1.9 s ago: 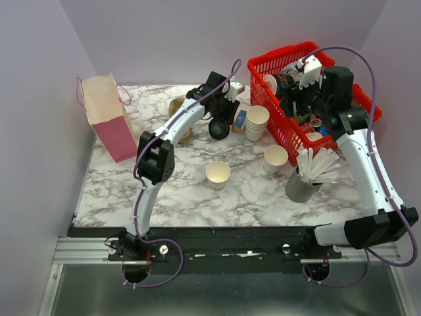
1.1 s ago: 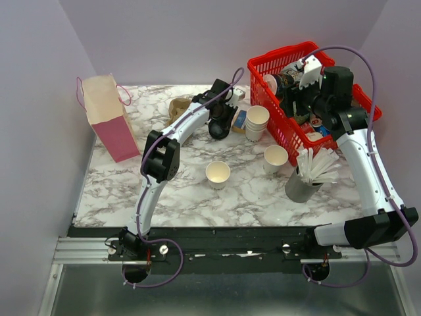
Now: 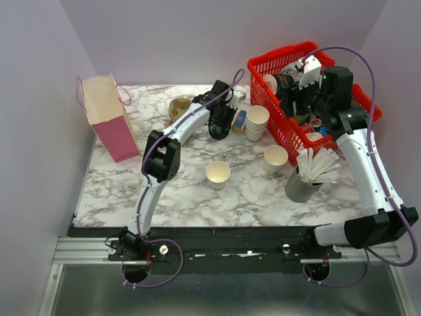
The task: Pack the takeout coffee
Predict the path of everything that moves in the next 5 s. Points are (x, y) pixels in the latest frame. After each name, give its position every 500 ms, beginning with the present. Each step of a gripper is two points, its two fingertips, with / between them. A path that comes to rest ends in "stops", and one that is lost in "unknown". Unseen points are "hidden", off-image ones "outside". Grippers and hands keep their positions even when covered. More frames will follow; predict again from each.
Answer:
robot's left gripper: (228, 129)/(229, 129) (228, 129)/(228, 129) (225, 118)/(225, 118) (221, 116)/(226, 119) (230, 124)/(235, 127) (227, 124)/(232, 127) (227, 126)/(230, 127) (228, 127)/(229, 128) (227, 127)/(227, 127) (223, 122)/(223, 122) (224, 118)/(224, 118)

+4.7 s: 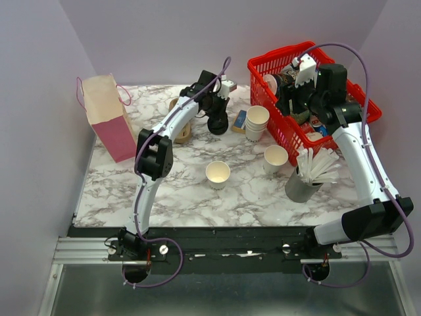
black plastic lid: (218, 123) (218, 122) (218, 122) (218, 122) (218, 122) (218, 122) (220, 113) (222, 118) (222, 145) (220, 161) (218, 166)
robot's left gripper: (224, 120)/(224, 120) (222, 110)/(223, 110) (223, 114)/(228, 120) (222, 124)/(225, 128) (223, 127)/(224, 129) (224, 128)/(224, 128) (224, 121)/(224, 121) (221, 106)/(221, 106) (223, 138)/(223, 138) (218, 155)/(218, 155) (218, 158)/(218, 158)
robot's right gripper: (277, 104)/(293, 97) (277, 104)/(293, 97) (276, 104)/(292, 97) (276, 104)/(292, 97) (276, 104)/(292, 97) (276, 104)/(292, 97) (275, 105)/(290, 97) (267, 109)/(282, 99) (251, 139)/(257, 127) (234, 160)/(239, 148) (225, 163)/(231, 152)

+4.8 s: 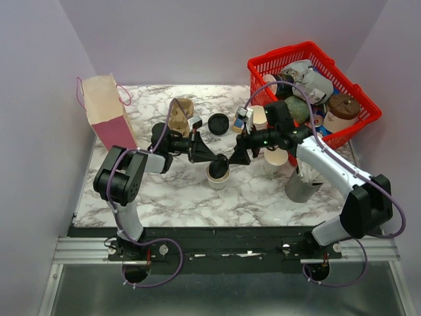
robot's left gripper: (218, 157)/(218, 157) (217, 157)/(217, 155) (216, 156)/(216, 153) (218, 155)/(218, 152) (217, 132)/(221, 133) (207, 153)/(211, 160) (213, 168)/(215, 173) (217, 171)/(217, 171) (220, 161)/(220, 161) (214, 157)/(214, 157) (214, 159)/(214, 159)

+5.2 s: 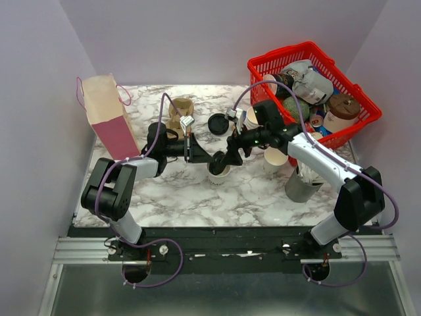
black plastic lid: (218, 163) (218, 163) (219, 162) (221, 162) (221, 161) (220, 161) (222, 161) (226, 162) stops
white paper cup: (219, 171) (220, 170) (220, 169) (221, 169) (221, 169) (222, 169) (223, 169) (226, 170) stops

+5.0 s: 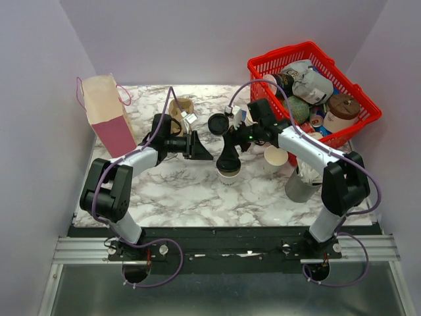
robot's right gripper: (221, 157)/(230, 145) (220, 160)/(228, 149) (220, 164)/(227, 154) (221, 166)/(228, 155) (223, 168)/(228, 157) (223, 169)/(229, 158) (225, 170)/(230, 159) (225, 171)/(230, 160) (227, 171)/(233, 159) (227, 171)/(232, 159) (228, 168)/(235, 156)

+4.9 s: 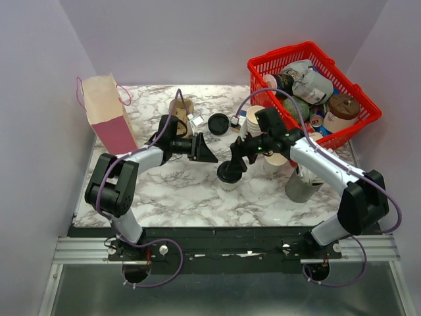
black plastic lid: (229, 172) (229, 172) (230, 172) (230, 176) (231, 179) stops
white paper cup: (229, 176) (229, 176) (229, 176) (230, 179) (231, 181) stops
robot's left gripper: (215, 160)/(218, 160) (220, 161)/(223, 162) (220, 167)/(223, 168) (220, 168)/(224, 170) (221, 170)/(224, 171) (225, 169)/(227, 170) (222, 167)/(227, 167) (223, 177)/(229, 179) (224, 181)/(228, 180) stops
robot's right gripper: (227, 169)/(234, 157) (231, 165)/(240, 155) (231, 170)/(240, 160) (232, 176)/(240, 166) (231, 180)/(237, 170) (234, 180)/(238, 171) (235, 182)/(238, 174) (233, 177)/(236, 170) (233, 178)/(236, 173) stops

